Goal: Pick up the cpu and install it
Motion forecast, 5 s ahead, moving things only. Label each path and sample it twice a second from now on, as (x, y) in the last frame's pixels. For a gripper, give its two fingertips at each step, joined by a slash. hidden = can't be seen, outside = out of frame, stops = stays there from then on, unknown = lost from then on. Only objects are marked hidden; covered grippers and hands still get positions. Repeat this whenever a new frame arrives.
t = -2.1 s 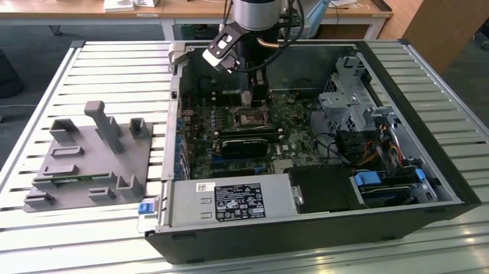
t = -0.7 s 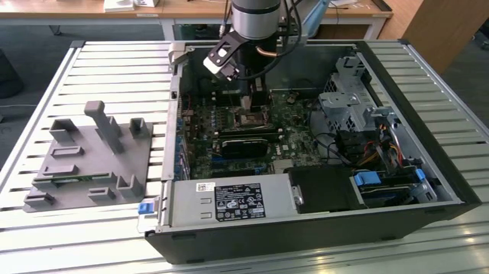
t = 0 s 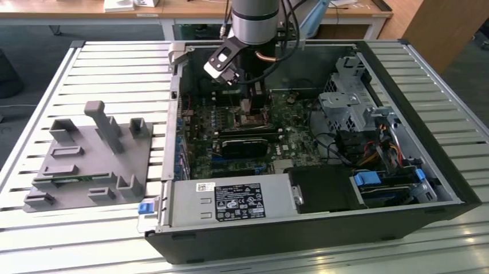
silver square CPU: (251, 104) (250, 106) (250, 107) (250, 109) (250, 110) (250, 112) stops
gripper: (255, 119)/(252, 106) (254, 120)/(252, 107) (254, 122)/(251, 108) (254, 124)/(251, 111) (254, 126)/(251, 112) (253, 126)/(251, 113) stops

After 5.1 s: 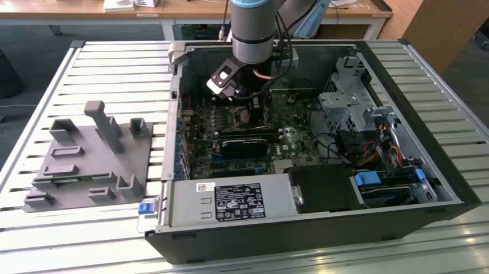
gripper: (253, 129)/(251, 116) (253, 129)/(251, 116) (254, 130)/(250, 115) (254, 130)/(251, 115) (254, 128)/(251, 113) (254, 124)/(251, 110) (253, 119)/(252, 111) (253, 115)/(253, 114) stops

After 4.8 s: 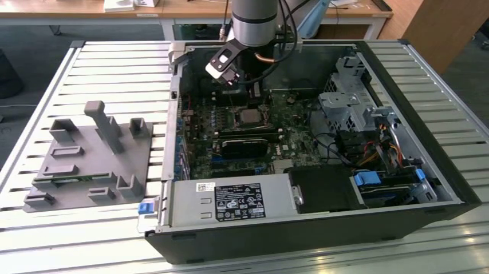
gripper: (253, 113)/(253, 113) (253, 113)/(253, 112) (253, 111)/(253, 111) (253, 109)/(253, 109) (254, 104)/(254, 104) (254, 99)/(254, 98) (257, 99)/(257, 98) (264, 98)/(264, 98) (270, 98)/(270, 98) (274, 99)/(274, 99) (277, 99)/(277, 99)

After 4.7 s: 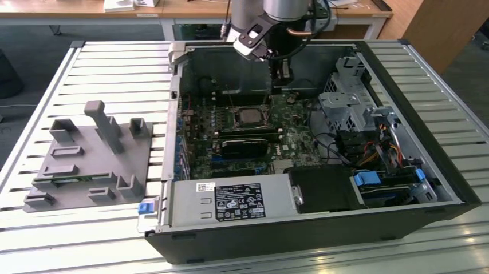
metal CPU socket retention plate: (268, 107) (268, 107) (267, 108) (263, 110) (259, 111) (255, 113) (251, 115) stops
gripper: (275, 99)/(275, 99) (278, 99)/(278, 99) (279, 100)/(279, 100) (279, 103)/(279, 102) (274, 105)/(274, 105) (272, 108)/(271, 107) (269, 110)/(269, 109) (266, 111)/(266, 111) (261, 113)/(261, 113) (257, 114)/(257, 114) (255, 117)/(255, 116)

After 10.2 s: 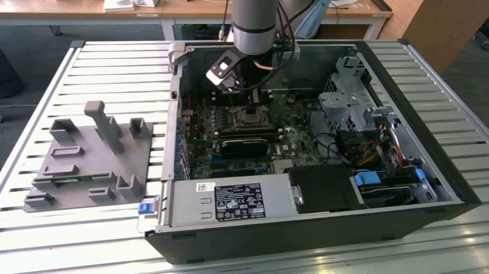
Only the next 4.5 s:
gripper: (251, 118)/(251, 118) (251, 117)/(251, 117) (251, 116)/(251, 116) (251, 115)/(251, 115) (252, 114)/(252, 113) (252, 112)/(252, 112) (252, 109)/(252, 108) (253, 104)/(252, 103) stops

